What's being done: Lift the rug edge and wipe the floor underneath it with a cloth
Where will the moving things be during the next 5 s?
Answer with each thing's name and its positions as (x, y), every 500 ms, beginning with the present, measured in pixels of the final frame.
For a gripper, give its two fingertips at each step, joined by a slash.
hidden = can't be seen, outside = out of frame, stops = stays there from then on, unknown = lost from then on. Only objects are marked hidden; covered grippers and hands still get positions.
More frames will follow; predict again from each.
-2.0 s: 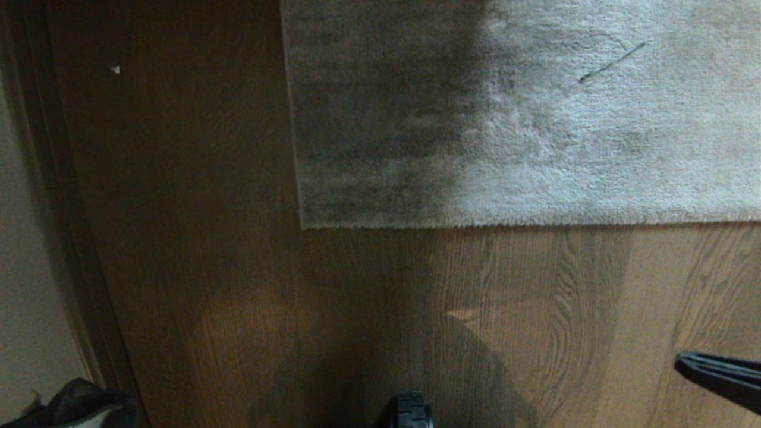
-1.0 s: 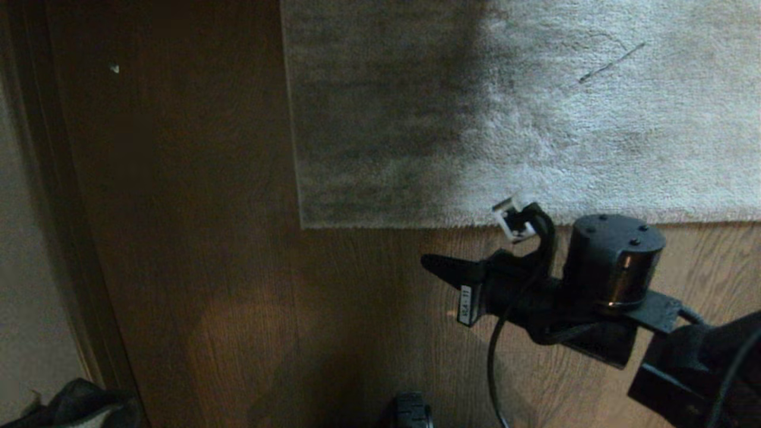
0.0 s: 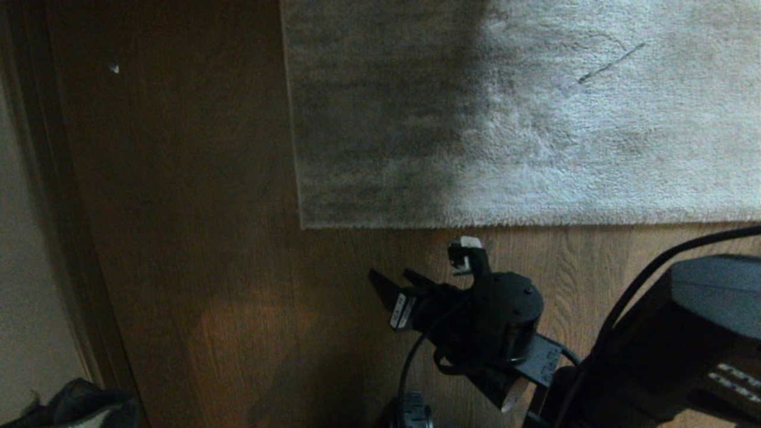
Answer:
right gripper: (370, 271)/(405, 270) (380, 279)/(422, 278) (402, 267)/(444, 271) (414, 252)/(457, 259) (403, 232)/(444, 243) (390, 216)/(431, 230) (377, 206)/(420, 225) (356, 203)/(403, 226) (364, 195)/(410, 219) (371, 188)/(416, 213) (372, 183)/(417, 209)

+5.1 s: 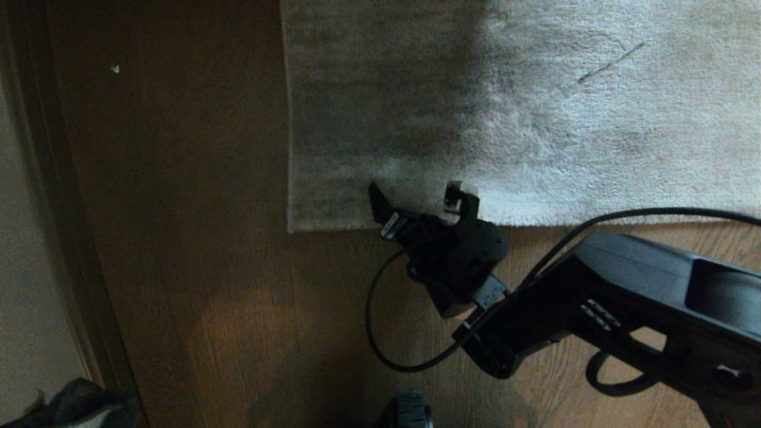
grey rug: (523, 112) (523, 112) (523, 112) (525, 110) (536, 104) (549, 97) (562, 91) (570, 88) (571, 86) (574, 83) (588, 80)
right gripper: (372, 182)/(417, 208) (380, 184)/(411, 203) (387, 185)/(405, 198) (398, 178)/(406, 187) (422, 144)/(430, 151) (445, 115)/(452, 122) (466, 91)/(473, 98) (481, 68)/(488, 75) (473, 47)/(481, 53) (479, 26)/(488, 32) (503, 6)/(511, 7)

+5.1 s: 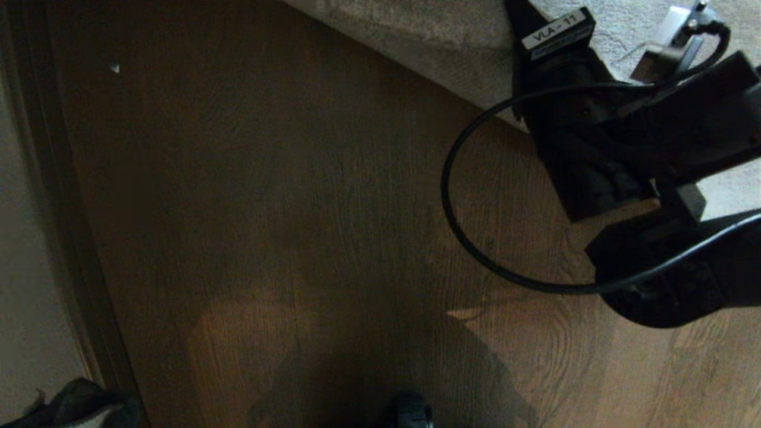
grey rug: (592, 80) (604, 80) (611, 81) (610, 81) (612, 80) stops
grey-green cloth: (71, 418) (74, 418) (76, 420) (75, 420) (73, 414) (82, 397) (124, 362) (194, 317) (280, 274) (360, 225) (396, 172)
left gripper: outside outside outside outside outside (87, 395)/(83, 399) (124, 365)/(121, 369) (196, 310)/(192, 313) (280, 270)/(276, 272) (359, 222)/(355, 222) (394, 172)/(389, 170)
right gripper: (509, 0)/(517, 0) (529, 0)/(537, 0) (539, 0)/(548, 0) (538, 0)/(546, 0) (543, 0)/(551, 0) (551, 0)/(559, 0) stops

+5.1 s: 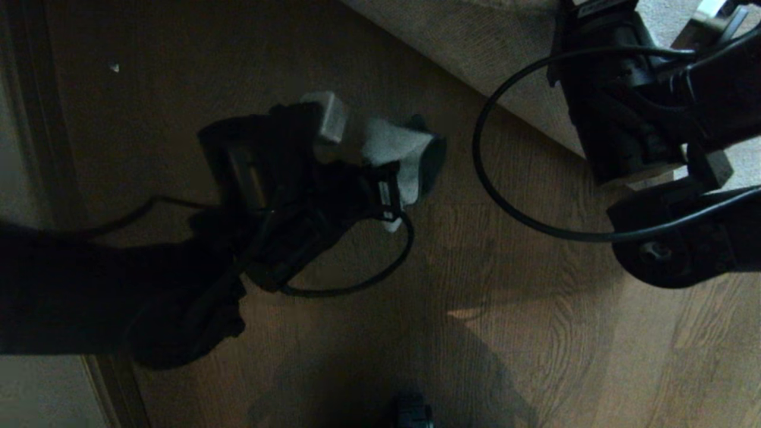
grey-green cloth: (401, 165) (385, 149) (370, 125) (348, 88) (310, 80) (285, 104) (346, 136) (365, 137) (376, 109) (343, 99) (337, 113)
left gripper: (398, 165)/(394, 163) (386, 149)/(381, 147) (374, 125)/(369, 123) (353, 85)/(348, 84) (314, 75)/(309, 75) (287, 99)/(282, 98) (346, 132)/(341, 131) (366, 135)/(361, 134) (380, 107)/(376, 106) (349, 93)/(345, 91) (341, 107)/(337, 105)

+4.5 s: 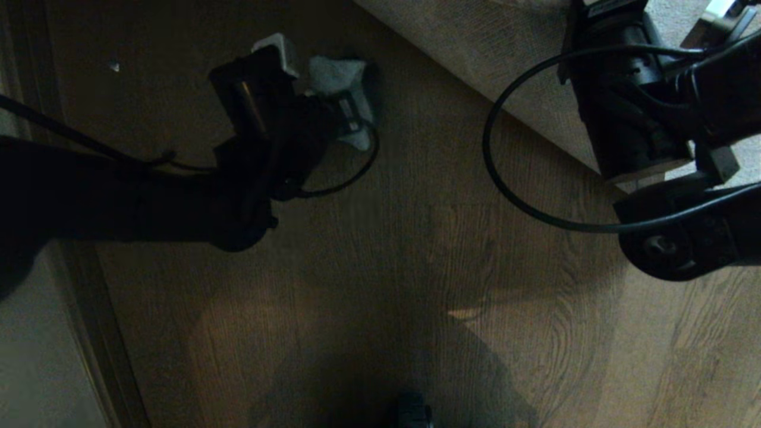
grey-green cloth: (341, 99) (337, 114) (333, 128) (347, 148) (391, 138) (386, 118) (323, 94) (276, 101) (293, 163) (361, 201) (395, 164)
left gripper: (347, 92)/(342, 90) (341, 108)/(336, 106) (334, 124)/(330, 123) (348, 145)/(343, 144) (395, 135)/(390, 134) (392, 115)/(388, 113) (325, 86)/(321, 85) (275, 92)/(270, 92) (293, 160)/(288, 159) (360, 197)/(356, 196) (399, 161)/(394, 160)
right gripper: (560, 0)/(568, 0) (560, 0)/(568, 0) (559, 0)/(568, 0) (559, 0)/(567, 0) (563, 0)/(571, 0) (569, 0)/(577, 0) (576, 0)/(585, 0) (583, 0)/(592, 0) (592, 0)/(600, 0) (599, 0)/(608, 0) (601, 0)/(609, 0)

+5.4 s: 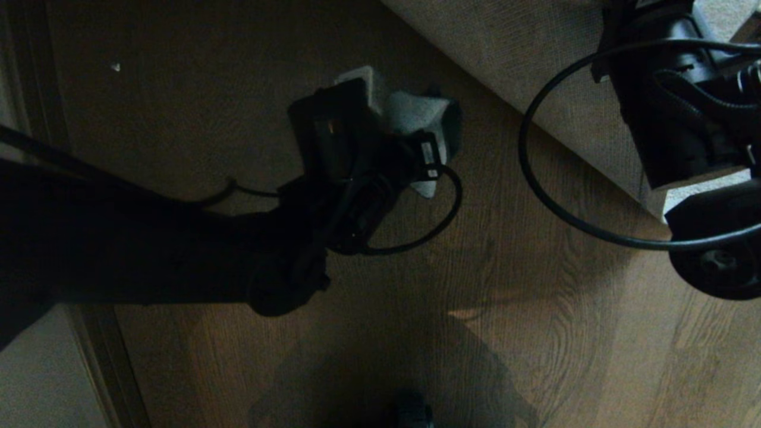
grey-green cloth: (422, 134) (356, 102) (297, 82) (287, 152) (335, 170) (396, 125) (407, 99) (376, 79) (339, 81) (311, 95) (282, 108)
left gripper: (429, 132)/(424, 131) (361, 94)/(356, 94) (298, 72)/(294, 72) (286, 147)/(281, 146) (337, 165)/(332, 164) (400, 115)/(395, 114) (418, 87)/(413, 86) (384, 66)/(379, 66) (343, 70)/(338, 70) (312, 84)/(307, 84) (281, 98)/(276, 98)
right gripper: (602, 0)/(610, 0) (611, 0)/(619, 0) (619, 0)/(628, 0) (626, 0)/(635, 0) (630, 0)/(639, 0) (629, 0)/(637, 0) stops

